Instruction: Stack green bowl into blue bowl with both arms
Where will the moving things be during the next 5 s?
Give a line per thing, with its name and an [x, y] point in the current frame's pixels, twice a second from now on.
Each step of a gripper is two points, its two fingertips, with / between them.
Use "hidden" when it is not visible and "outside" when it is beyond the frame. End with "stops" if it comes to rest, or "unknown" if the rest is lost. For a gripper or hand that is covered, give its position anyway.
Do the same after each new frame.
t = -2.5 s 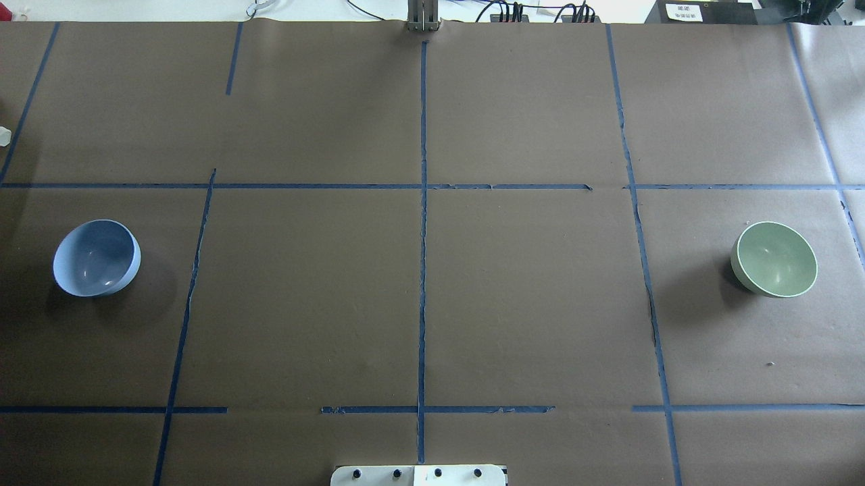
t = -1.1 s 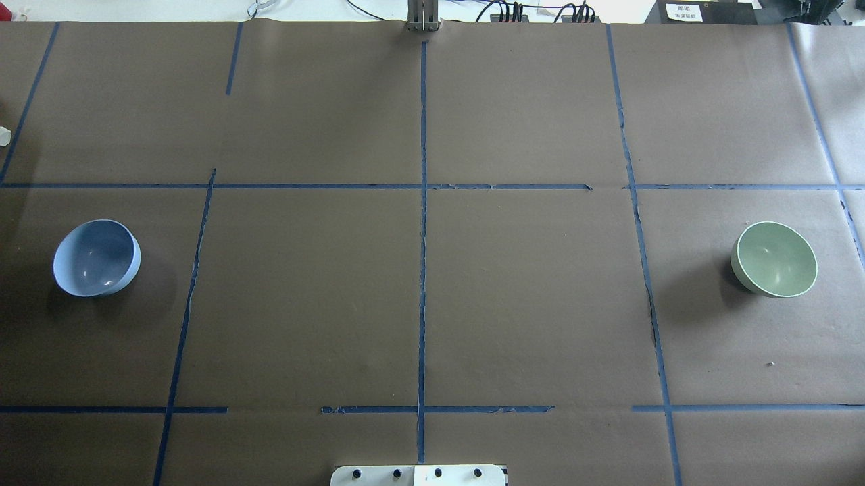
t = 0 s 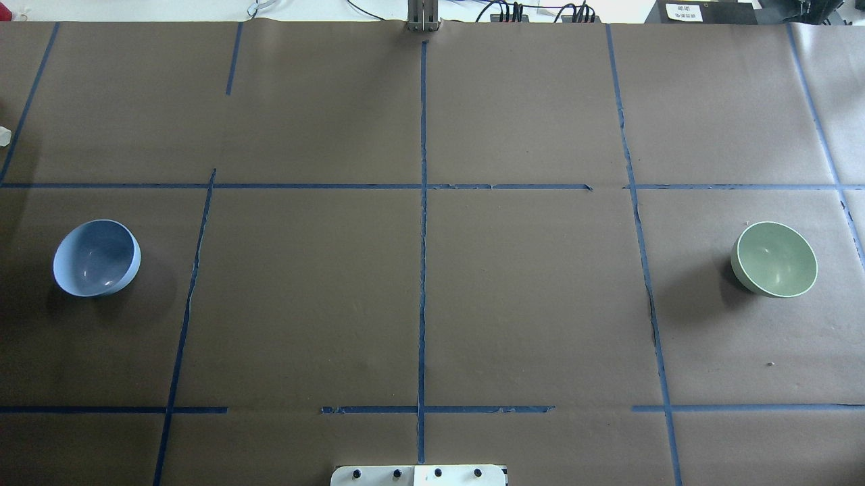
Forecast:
blue bowl: [97, 258] [97, 258] [97, 258] [101, 258] [128, 254] [239, 223] [369, 237] [396, 243] [420, 257] stops
robot's left gripper: outside [24, 260]/[72, 249] [48, 272]/[90, 263] [68, 272]/[79, 269] [94, 267]/[97, 267] [221, 242]/[224, 241] [347, 260]/[349, 259] [375, 266]/[377, 265] [386, 276]/[389, 274] [364, 268]/[399, 251] [300, 231]/[352, 204]
robot's right gripper: outside outside outside outside outside outside outside outside outside outside [842, 218]/outside

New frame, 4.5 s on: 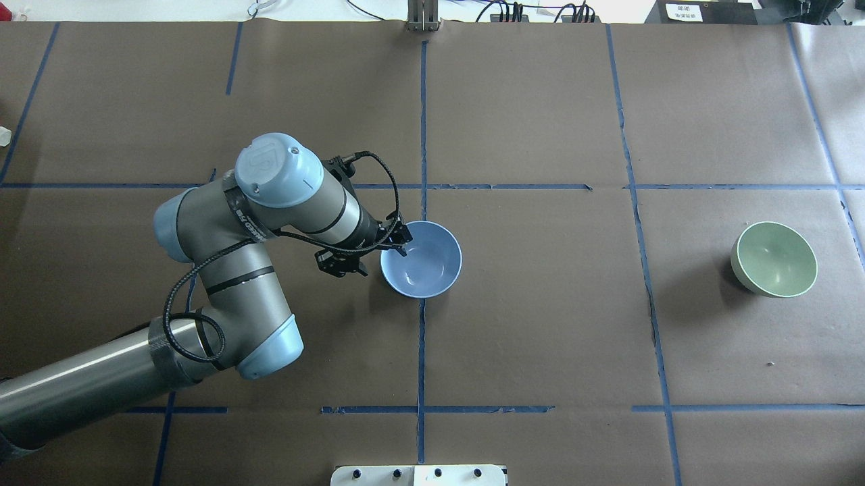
green bowl: [774, 259] [774, 259] [774, 259] [772, 257] [755, 247] [647, 220] [540, 193] [439, 220] [424, 242] [418, 252] [419, 255]
robot's left gripper: [366, 271]/[400, 254] [304, 232]/[356, 205] [226, 217]/[287, 193] [200, 211]/[262, 189] [196, 208]/[258, 186] [174, 211]/[236, 190] [82, 210]/[146, 204] [29, 207]/[94, 207] outside/[63, 213] outside/[62, 214] [4, 207]/[66, 211]
robot's right gripper: outside [846, 218]/outside [787, 240]/[828, 244] [773, 249]/[809, 255] [779, 253]/[783, 253] [738, 207]/[739, 208] [584, 179]/[586, 179] [470, 230]/[472, 230] [450, 255]/[453, 255] [448, 255]/[450, 255] [445, 248]/[451, 249]

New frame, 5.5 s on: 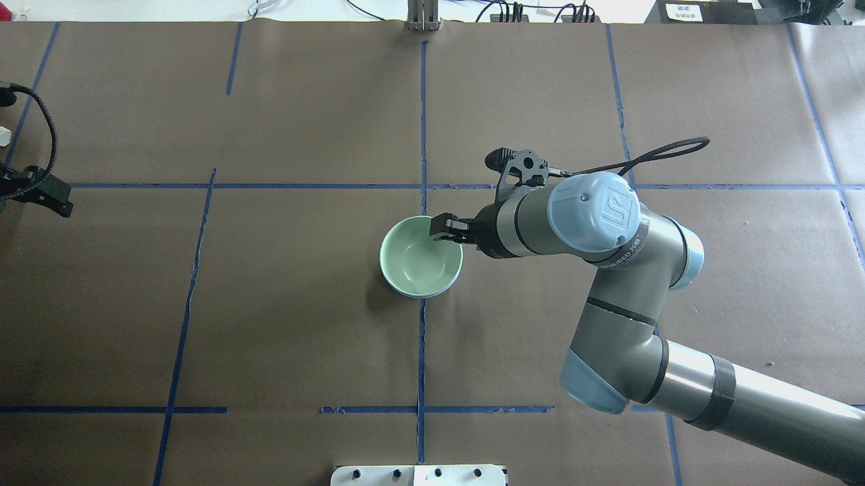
robot's left gripper: [5, 207]/[67, 210] [17, 197]/[78, 202] outside/[44, 184] outside outside outside outside stops
robot's right gripper: [436, 237]/[469, 244] [465, 196]/[513, 209] [563, 152]/[613, 156] [700, 148]/[745, 140] [842, 177]/outside outside outside outside outside stops

